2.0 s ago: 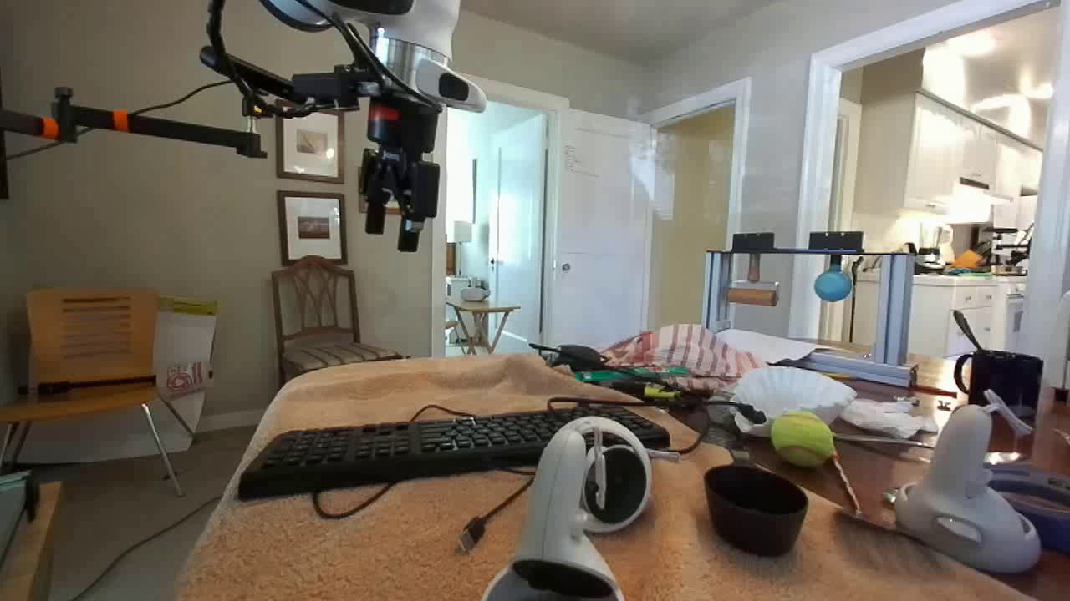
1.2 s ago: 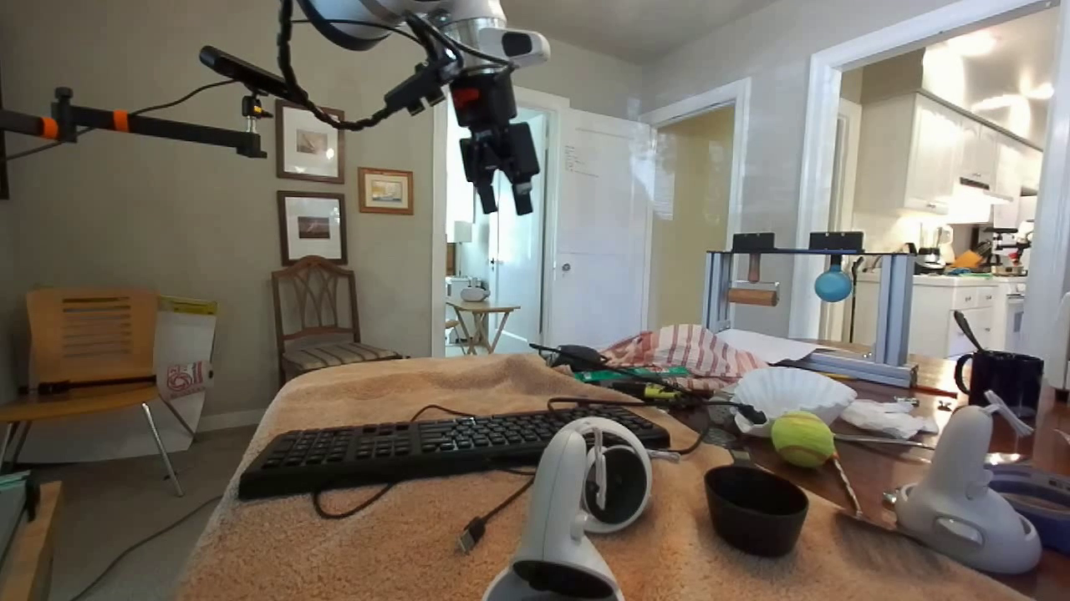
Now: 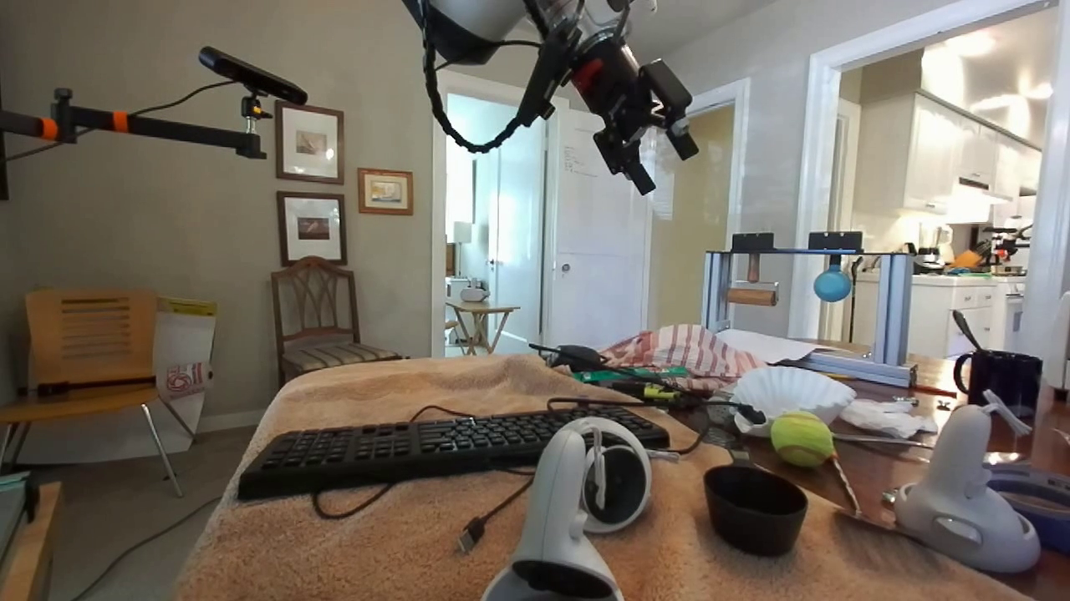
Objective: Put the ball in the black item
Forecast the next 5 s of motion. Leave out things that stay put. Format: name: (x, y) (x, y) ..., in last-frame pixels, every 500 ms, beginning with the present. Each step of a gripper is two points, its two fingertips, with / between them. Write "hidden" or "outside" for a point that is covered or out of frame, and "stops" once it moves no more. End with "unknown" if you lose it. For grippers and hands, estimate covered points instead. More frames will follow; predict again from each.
gripper: (693, 156)/(653, 191) (745, 168)/(693, 203) (810, 225)/(737, 258) (824, 278)/(751, 299) (829, 280)/(753, 302) (870, 363)/(772, 369) (803, 389)/(718, 380) (791, 413)/(709, 399) (796, 389)/(716, 386) (810, 381)/(729, 382) (836, 389)/(751, 386)

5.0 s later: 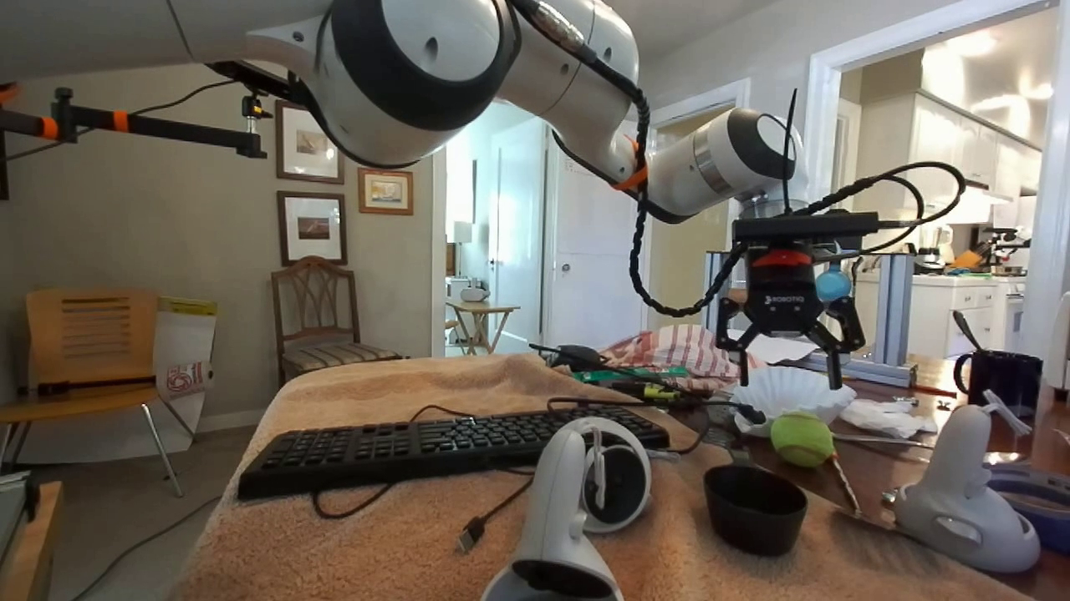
yellow-green tennis ball: (802, 439) (801, 437) (800, 434) (799, 432) (799, 432) (796, 432) (791, 431) (787, 431) (783, 431) (788, 419) (826, 360)
gripper: (836, 389)/(751, 386) (807, 423)/(727, 412) (828, 399)/(749, 395) (848, 376)/(769, 378) (861, 387)/(780, 389) (851, 412)/(770, 407) (829, 432)/(752, 426) (822, 431)/(747, 428) (815, 438)/(743, 435) (810, 442)/(757, 440) (853, 378)/(792, 378)

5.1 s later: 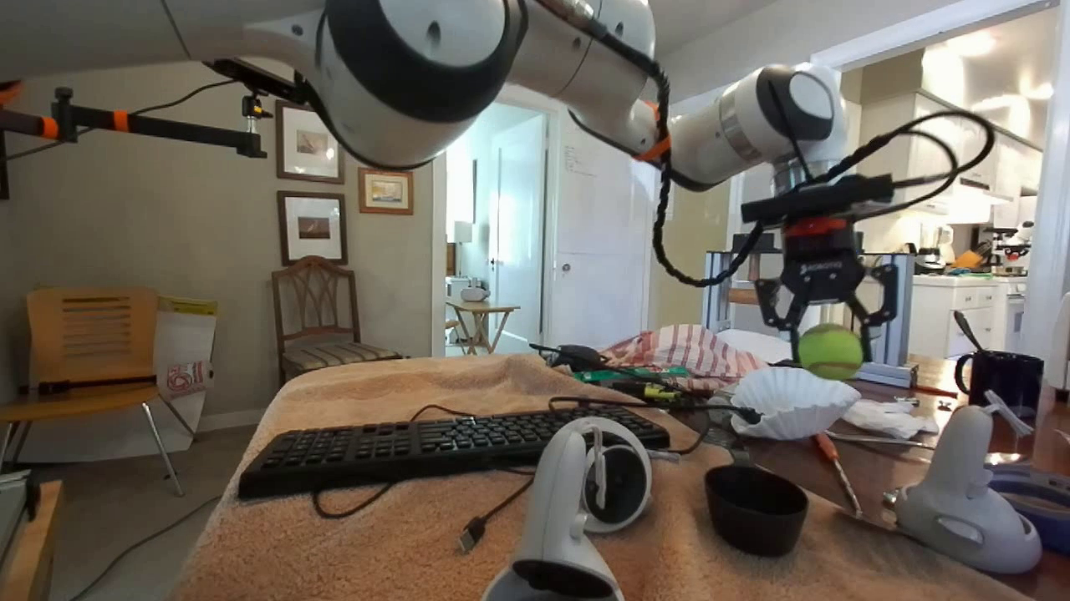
yellow-green tennis ball: (831, 352) (892, 313) (893, 308) (905, 300) (935, 293) (987, 280) (1033, 263) (1045, 216) (1057, 170) (1057, 167) (1058, 125)
gripper: (867, 364)/(804, 365) (949, 323)/(861, 328) (937, 326)/(860, 320) (948, 319)/(872, 314) (1008, 317)/(921, 312) outside/(974, 315) outside/(989, 282) outside/(1008, 234) outside/(1023, 199) outside/(1025, 199) outside/(1019, 151)

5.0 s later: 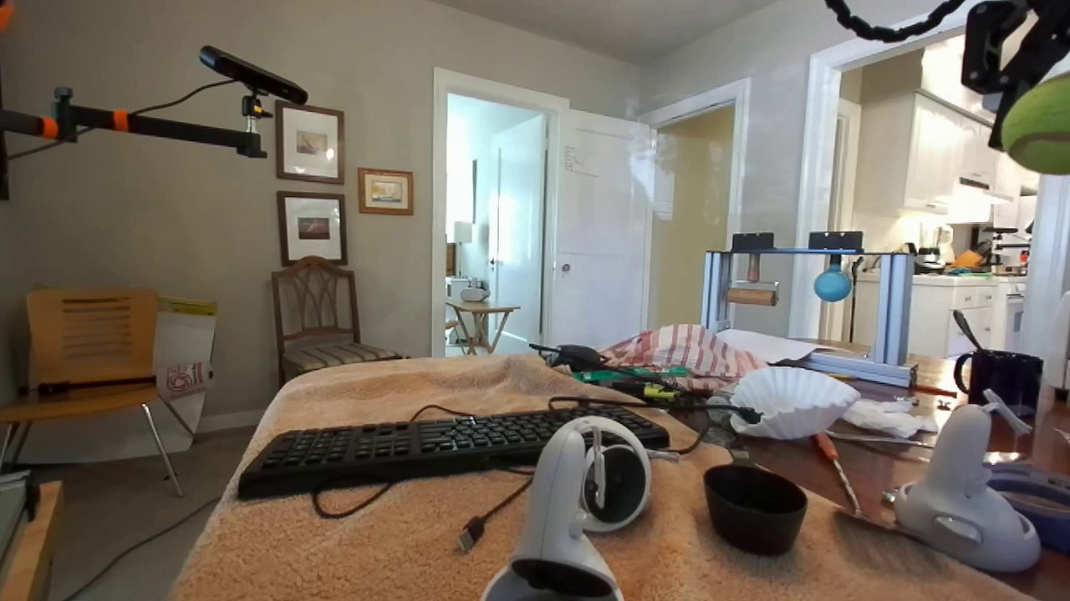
yellow-green tennis ball: (1058, 125) (1068, 44) (1068, 5) hidden hidden hidden hidden hidden hidden hidden hidden
gripper: outside/(1019, 151) outside outside outside outside outside outside outside outside outside outside

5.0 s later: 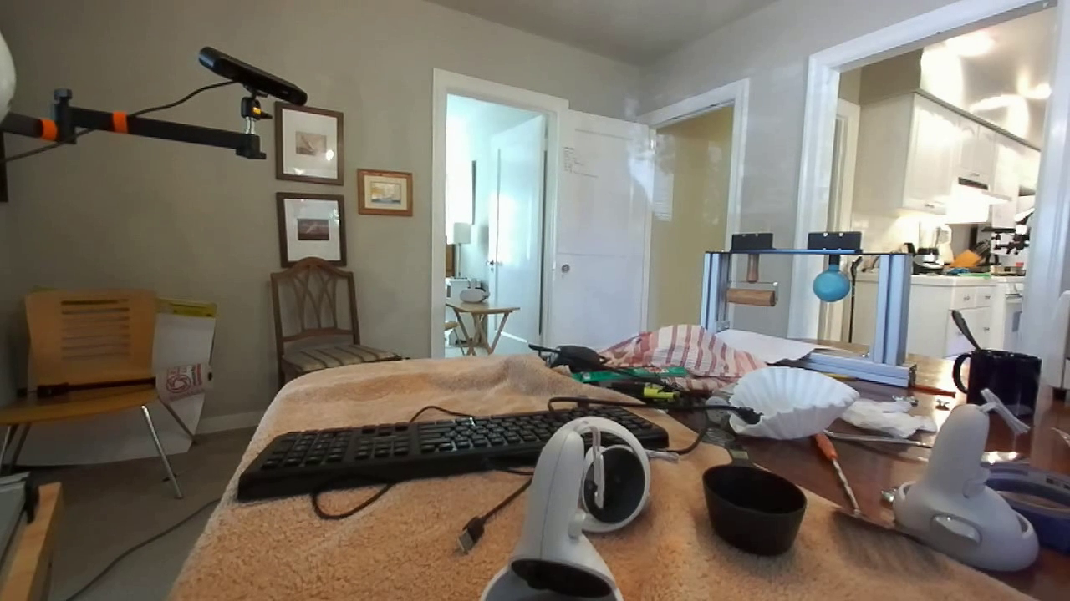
yellow-green tennis ball: hidden hidden hidden (686, 280) (729, 336) (784, 392) (788, 445) (780, 479) (754, 474) (745, 466) (759, 492)
gripper: outside outside (693, 198)/(627, 170) (718, 308)/(654, 287) (763, 363)/(697, 342) (824, 422)/(751, 395) (838, 486)/(761, 452) (827, 520)/(748, 483) (794, 508)/(722, 475) (781, 497)/(712, 467) (788, 493)/(707, 460)

